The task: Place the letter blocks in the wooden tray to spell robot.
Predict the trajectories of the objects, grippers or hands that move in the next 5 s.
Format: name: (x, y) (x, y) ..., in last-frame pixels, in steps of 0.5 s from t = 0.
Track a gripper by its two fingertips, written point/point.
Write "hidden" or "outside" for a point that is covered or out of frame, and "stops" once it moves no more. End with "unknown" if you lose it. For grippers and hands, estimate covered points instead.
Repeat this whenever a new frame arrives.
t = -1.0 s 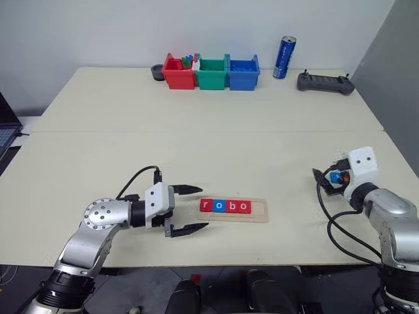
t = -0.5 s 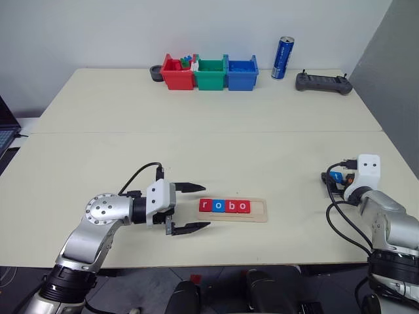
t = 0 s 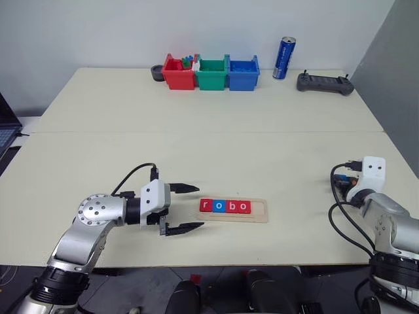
blue letter t block: (341, 180) (318, 192) (297, 201) (298, 201) (298, 201) (285, 204) (268, 206) (261, 207) (260, 207) stops
right gripper: (333, 177)/(349, 179) (309, 189)/(326, 191) (283, 196)/(306, 198) (281, 197)/(301, 181) (291, 215)/(297, 190) (278, 215)/(282, 194) (261, 215)/(262, 199) (253, 213)/(253, 200) (252, 213)/(252, 195) (249, 213)/(251, 185) (263, 212)/(263, 209)

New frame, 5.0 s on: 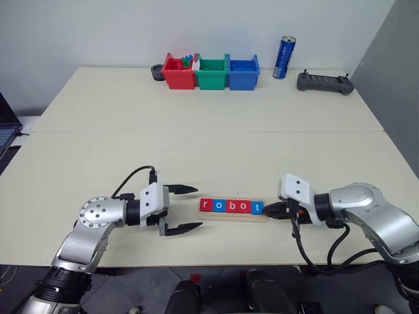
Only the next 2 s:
left gripper: (198, 190)/(203, 223) (204, 185)/(209, 218) (204, 186)/(208, 219) (192, 189)/(197, 222) (196, 179)/(202, 213)
right gripper: (263, 212)/(263, 209) (253, 215)/(254, 212) (251, 212)/(251, 209) (267, 223)/(268, 203) (273, 221)/(274, 188)

